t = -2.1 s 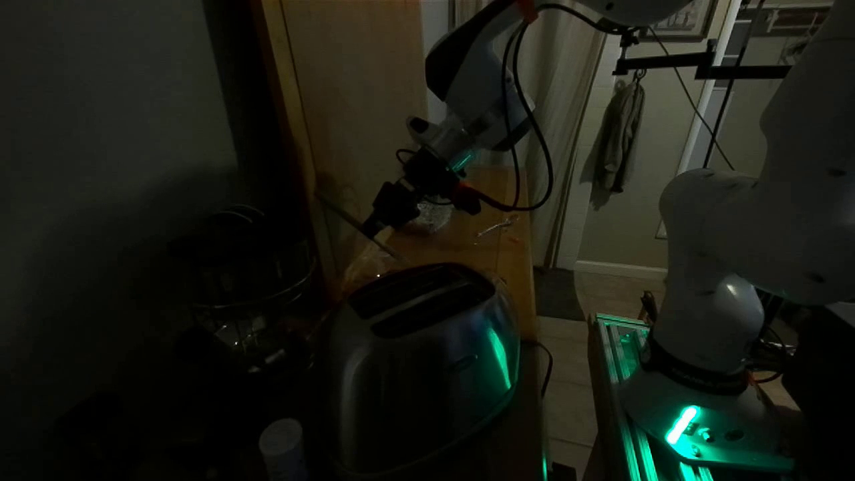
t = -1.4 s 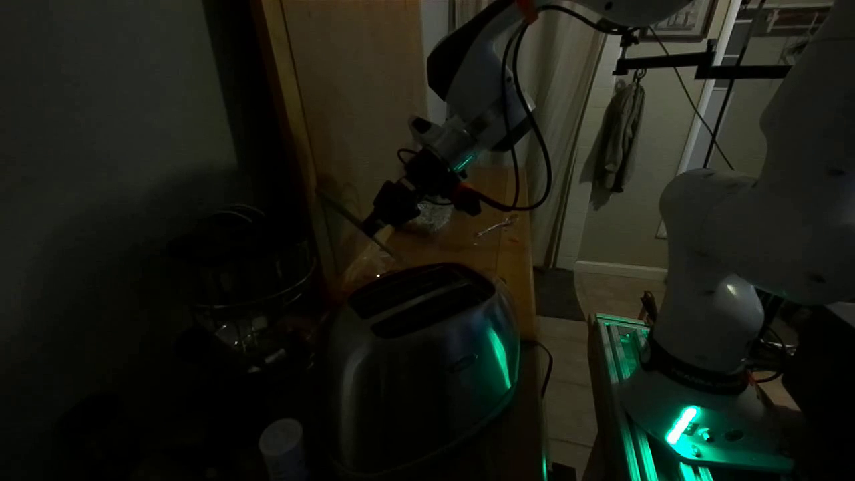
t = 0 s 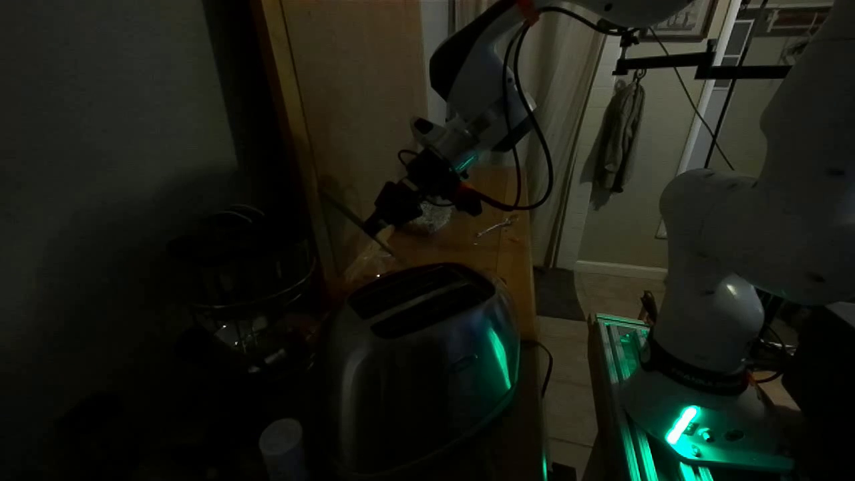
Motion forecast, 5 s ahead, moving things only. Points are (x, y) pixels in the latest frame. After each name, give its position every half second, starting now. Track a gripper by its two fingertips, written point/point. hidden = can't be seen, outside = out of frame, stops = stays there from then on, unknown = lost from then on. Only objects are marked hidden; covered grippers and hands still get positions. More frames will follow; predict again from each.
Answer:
wooden spoon: (370, 232) (371, 231) (371, 230) (375, 226) (379, 223) (382, 220) stops
gripper: (367, 232)/(369, 235) (371, 229)/(373, 232) (371, 231)/(373, 233) (373, 229)/(376, 232) (377, 225)/(379, 228) (380, 218)/(383, 220) (383, 215)/(386, 217) (383, 215)/(386, 217) (383, 214)/(387, 217) (384, 216)/(387, 218) (377, 214)/(381, 216)

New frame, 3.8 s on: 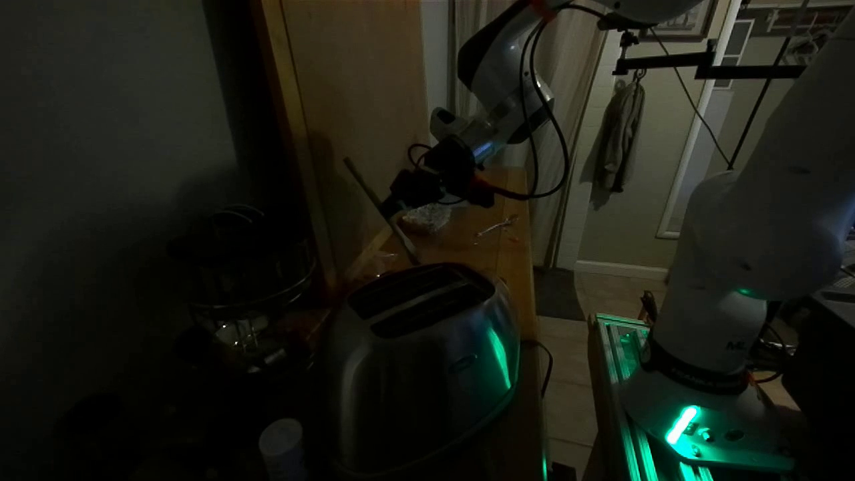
wooden spoon: (387, 218) (385, 217) (382, 216) (387, 216) (405, 218) (423, 221) (440, 222) (451, 234) (449, 248) (451, 255) (451, 258)
gripper: (383, 215)/(386, 217) (384, 215)/(387, 217) (381, 217)/(384, 219) (376, 211)/(380, 214) (394, 217)/(397, 221) (423, 221)/(425, 225) (434, 219)/(435, 222) (440, 234)/(442, 237) (442, 248)/(443, 251) (443, 257)/(444, 260) (440, 257)/(442, 264)

